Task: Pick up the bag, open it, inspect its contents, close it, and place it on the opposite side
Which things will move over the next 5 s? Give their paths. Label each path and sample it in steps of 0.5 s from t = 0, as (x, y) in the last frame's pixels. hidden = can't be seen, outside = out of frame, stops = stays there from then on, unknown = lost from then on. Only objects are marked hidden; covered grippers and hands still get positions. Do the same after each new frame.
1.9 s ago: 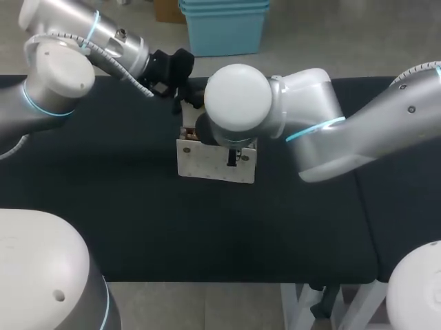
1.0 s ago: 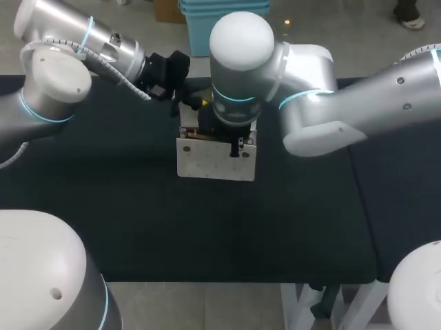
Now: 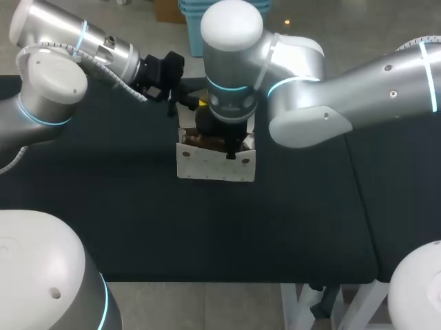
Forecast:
white handbag: (216, 139) (216, 139) (216, 139) (215, 138) (215, 137) (214, 138) (217, 139) (214, 145) (213, 153) (212, 159) (212, 159)
robot's left gripper: (204, 102) (203, 103) (203, 103) (203, 102) (202, 101) (202, 100) (205, 106) (209, 114) (207, 127) stops
robot's right gripper: (235, 147) (234, 147) (234, 146) (233, 142) (236, 124) (244, 119) (246, 134) (243, 141) (242, 165) (231, 179) (229, 180)

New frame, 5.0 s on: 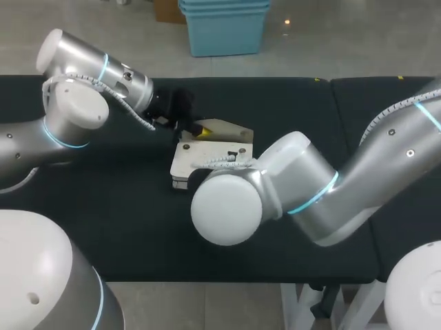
robot's left gripper: (207, 129) (209, 130) (210, 130) (208, 144) (205, 143) (204, 137) (203, 153) stops

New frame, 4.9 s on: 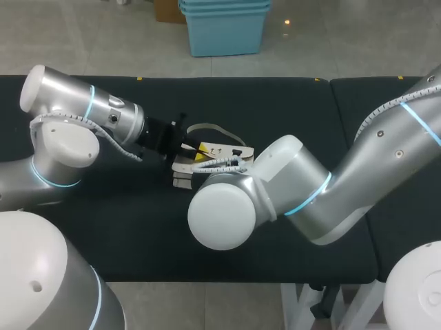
robot's left gripper: (203, 152) (201, 153) (200, 155) (203, 151) (201, 150) (198, 151) (197, 155) (200, 155) (193, 145) (186, 134) (184, 133)
robot's right gripper: (233, 176) (233, 176) (233, 176) (233, 175) (233, 176) (233, 176) (233, 176) (234, 176) (234, 176) (232, 172) (237, 168)

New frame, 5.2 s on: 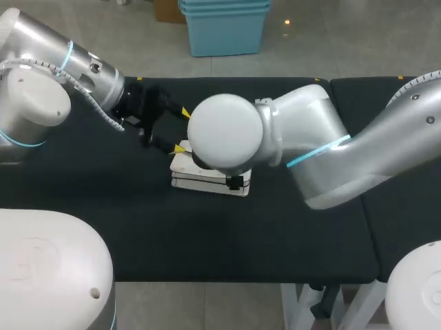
robot's left gripper: (183, 132) (172, 130) (171, 128) (175, 122) (172, 134) (166, 138) (167, 145) (172, 146) (175, 142) (180, 144) (183, 147)
robot's right gripper: (237, 158) (252, 140) (258, 139) (264, 128) (265, 134) (268, 141) (268, 145) (261, 147) (259, 154) (251, 153) (247, 156)

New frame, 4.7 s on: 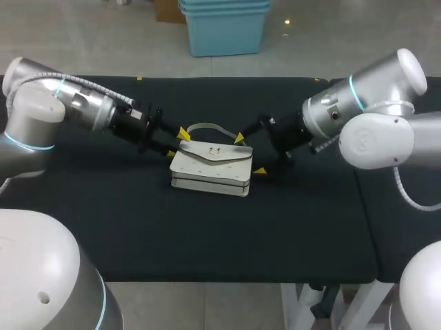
white handbag: (212, 166) (213, 166) (212, 164) (213, 165) (212, 163) (213, 163) (215, 164) (217, 164) (212, 160) (193, 148) (167, 132)
robot's left gripper: (181, 144) (184, 148) (183, 149) (185, 146) (183, 149) (184, 146) (181, 151) (182, 158) (180, 158) (161, 143) (138, 127)
robot's right gripper: (250, 157) (245, 159) (246, 162) (246, 157) (246, 158) (252, 156) (266, 150) (285, 144) (289, 146) (288, 145) (300, 126)

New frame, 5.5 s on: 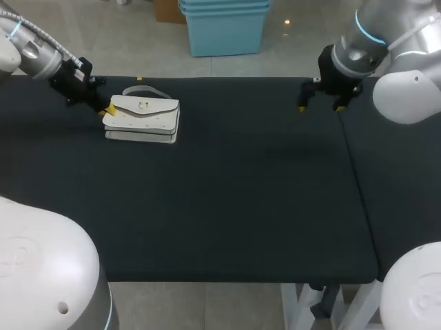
white handbag: (142, 117) (117, 105) (103, 98) (101, 96) stops
robot's left gripper: (109, 111) (86, 100) (68, 92) (71, 90) (71, 89) (64, 89) (72, 83) (70, 87) (53, 95) (60, 89) (68, 86)
robot's right gripper: (320, 107) (329, 102) (327, 91) (330, 91) (332, 87) stops

